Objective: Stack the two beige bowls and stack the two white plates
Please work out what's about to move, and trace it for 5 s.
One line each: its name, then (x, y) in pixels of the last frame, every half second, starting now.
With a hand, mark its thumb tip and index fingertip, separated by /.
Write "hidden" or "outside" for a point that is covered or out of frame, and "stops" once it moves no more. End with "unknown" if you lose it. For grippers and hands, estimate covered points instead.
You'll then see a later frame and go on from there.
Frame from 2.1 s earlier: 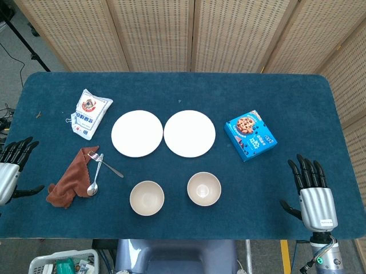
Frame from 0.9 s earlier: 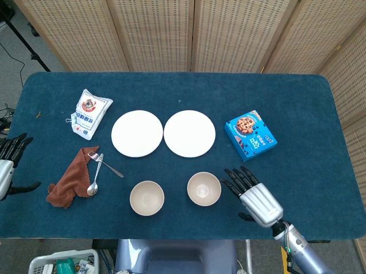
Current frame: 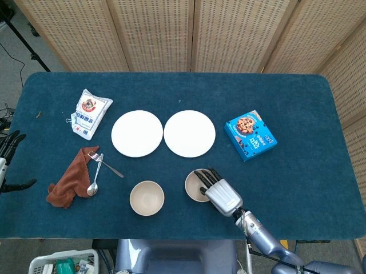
beige bowl: (201, 186) (187, 186) (162, 187) (149, 191) (147, 194) (148, 198) stops
right robot hand: (206, 196)/(200, 189) (198, 195)/(193, 188) (174, 195)/(169, 189) (161, 199)/(155, 192) (160, 203)/(150, 192) (163, 207)/(146, 188) (165, 212)/(151, 197) (164, 213)/(151, 205) (164, 214)/(151, 210) (165, 215)/(153, 211) (166, 214)/(154, 205)

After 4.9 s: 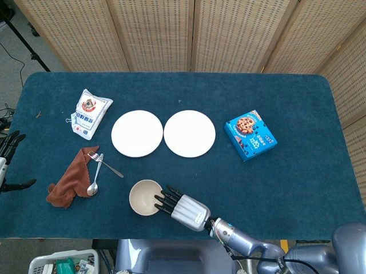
white plate: (137, 134) (137, 134) (137, 134) (137, 134) (137, 134) (137, 134) (137, 134) (138, 132) (140, 129) (141, 123) (142, 122)
left robot hand: (36, 180)/(26, 135) (36, 180)/(25, 135) (40, 178)/(30, 134) (57, 175)/(54, 132) (91, 167)/(98, 129) (108, 164)/(116, 128) (116, 160)/(123, 133) (123, 154)/(130, 137) (126, 150)/(131, 141) (126, 139)/(130, 131) (132, 127)/(136, 125)
right robot hand: (166, 214)/(154, 205) (169, 212)/(155, 201) (189, 203)/(172, 180) (256, 183)/(254, 144) (274, 194)/(285, 155) (277, 192)/(289, 153) (277, 191)/(288, 152) (278, 190)/(290, 151) stops

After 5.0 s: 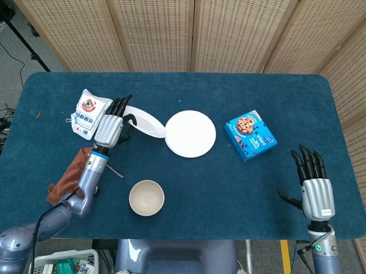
white plate: (142, 122) (167, 119) (193, 120) (199, 127) (191, 129) (184, 135) (182, 138) (182, 138) (182, 138) (185, 137) (188, 136)
left robot hand: (132, 127)/(136, 125) (157, 119)/(161, 119) (183, 118)/(187, 118) (190, 126)/(194, 127) (176, 134)/(182, 128) (158, 149)/(172, 122) (147, 158)/(166, 126) (141, 166)/(156, 145) (142, 172)/(155, 158) (150, 173)/(161, 160) (156, 169)/(167, 155)

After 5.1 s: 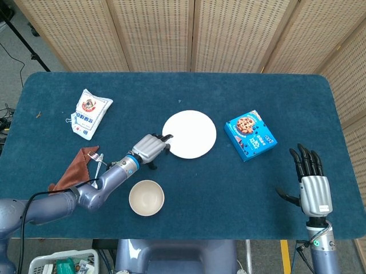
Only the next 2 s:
left robot hand: (157, 168)/(168, 154) (161, 166)/(171, 151) (166, 162)/(175, 147) (163, 155)/(175, 129) (120, 148)/(131, 109)

